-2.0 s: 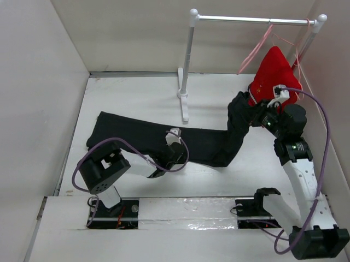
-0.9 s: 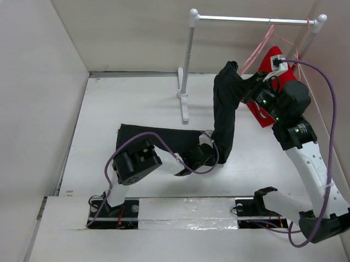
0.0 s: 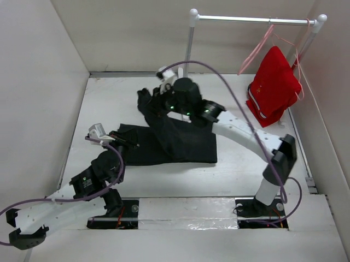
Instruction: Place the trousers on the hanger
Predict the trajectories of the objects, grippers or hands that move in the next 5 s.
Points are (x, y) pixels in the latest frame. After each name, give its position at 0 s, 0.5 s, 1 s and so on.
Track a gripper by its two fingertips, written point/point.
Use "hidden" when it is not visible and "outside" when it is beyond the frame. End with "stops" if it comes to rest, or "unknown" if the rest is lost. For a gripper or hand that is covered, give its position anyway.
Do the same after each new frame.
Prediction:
black trousers: (170, 139) (160, 148) stops
pink plastic hanger: (258, 46) (259, 46) (259, 46) (258, 46) (261, 44) (256, 48) (248, 62) (228, 88) (223, 92) (221, 97) (220, 101)
robot's left gripper: (135, 128)/(137, 127) (121, 131)/(125, 128) (166, 142)/(168, 142) (174, 138)/(176, 138) (174, 139)/(175, 139) (176, 134)/(181, 134) (189, 115)/(197, 115) (219, 85)/(228, 87) (224, 86)/(231, 88) (220, 87)/(229, 90) (220, 98)/(229, 100)
robot's right gripper: (144, 107)/(144, 107) (138, 137)/(144, 133) (222, 71)/(233, 71) (245, 50)/(260, 53) (252, 59)/(254, 60) (259, 60)/(259, 60) (255, 78)/(255, 78) (235, 105)/(235, 105) (231, 108)/(231, 108) (229, 110)/(229, 110) (228, 112)/(228, 112)

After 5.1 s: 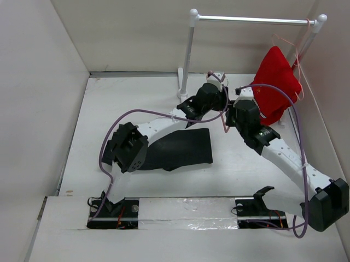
black trousers: (159, 148) (159, 148) (159, 148) (159, 148) (159, 148) (159, 148) (159, 148) (164, 147) (178, 144) (185, 143) (186, 143)
pink plastic hanger: (220, 102) (224, 99) (216, 122) (209, 141) (206, 141) (209, 144) (209, 144) (207, 142) (199, 139) (188, 142) (185, 142)
robot's left gripper: (221, 100)/(230, 102) (221, 108)/(222, 108) (210, 122)/(212, 122) (206, 148)/(207, 147) (204, 148)/(205, 147) (208, 148)/(209, 147) (207, 148)/(208, 148) (205, 146)/(206, 146) (195, 146)/(197, 146) (183, 146)/(184, 146) (179, 147)/(181, 146)
robot's right gripper: (227, 112)/(227, 112) (220, 116)/(227, 115) (226, 125)/(226, 125) (220, 134)/(221, 134) (210, 144)/(212, 144) (208, 145)/(211, 145) (206, 145)/(209, 145) (216, 141)/(216, 141) (232, 136)/(232, 136) (240, 135)/(240, 135) (240, 136)/(240, 136)

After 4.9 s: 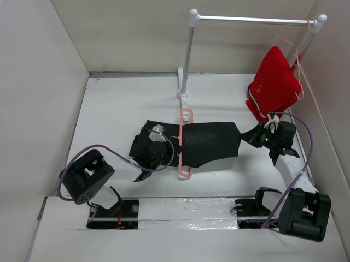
black trousers: (186, 144) (185, 143) (180, 145) (182, 144) (184, 144) (183, 145) (184, 145) (186, 144) (188, 139) (193, 127) (214, 100)
pink plastic hanger: (185, 142) (184, 138) (184, 136) (187, 134) (189, 133) (187, 136) (189, 135) (191, 135) (193, 129) (200, 113) (212, 79)
robot's left gripper: (180, 147)/(181, 146) (181, 141)/(183, 141) (182, 138)/(184, 138) (185, 135)/(187, 135) (187, 135)/(189, 135) (185, 137)/(187, 137) (187, 136)/(189, 136) (189, 137)/(191, 137) (190, 136)/(192, 136) (176, 123)/(182, 124) (166, 124)/(171, 124)
robot's right gripper: (240, 135)/(240, 135) (237, 135)/(238, 136) (208, 128)/(208, 128) (183, 157)/(187, 155) (175, 163)/(180, 161) (191, 145)/(197, 141) (189, 132)/(193, 133) (184, 131)/(187, 132) (184, 129)/(185, 130) (195, 105)/(195, 106) (209, 69)/(208, 70)

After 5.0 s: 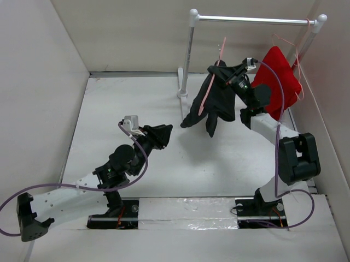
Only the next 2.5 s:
black trousers: (215, 98) (221, 79) (229, 69) (231, 68) (231, 65) (231, 69)
pink plastic hanger: (213, 76) (222, 54) (232, 47) (231, 45) (235, 42) (235, 44)
robot's left gripper: (165, 124)/(171, 124) (162, 131)/(167, 131) (160, 132)/(166, 132) (161, 133)/(170, 133) (159, 129)/(175, 128) (153, 130)/(168, 128)
robot's right gripper: (210, 66)/(209, 67) (221, 41)/(220, 43) (231, 34)/(230, 35) (235, 34)/(229, 43) (245, 45)/(244, 53) (235, 95)/(239, 100)

